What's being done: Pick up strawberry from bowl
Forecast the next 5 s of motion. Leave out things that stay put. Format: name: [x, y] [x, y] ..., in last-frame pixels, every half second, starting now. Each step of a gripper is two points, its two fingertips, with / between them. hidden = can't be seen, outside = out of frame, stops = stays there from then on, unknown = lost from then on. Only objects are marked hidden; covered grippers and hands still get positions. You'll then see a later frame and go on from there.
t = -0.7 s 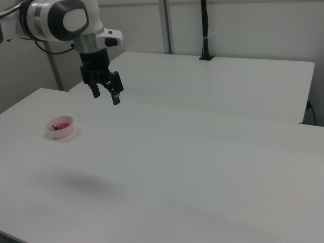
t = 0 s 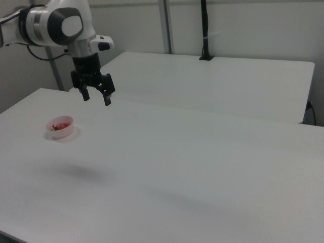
red strawberry: [61, 127] [61, 127] [61, 127] [61, 127] [61, 127] [61, 126] [62, 125] [64, 138] [68, 153] [71, 168] [79, 187]
gripper: [109, 105]/[89, 100] [85, 101]/[65, 100] [71, 109]/[53, 108] [68, 117]/[51, 115] [66, 125]/[54, 123] [68, 130]/[56, 129] [67, 129]/[61, 128] [64, 109]/[57, 108] [84, 137]/[76, 136] [76, 175]/[66, 174] [86, 193]/[76, 191]

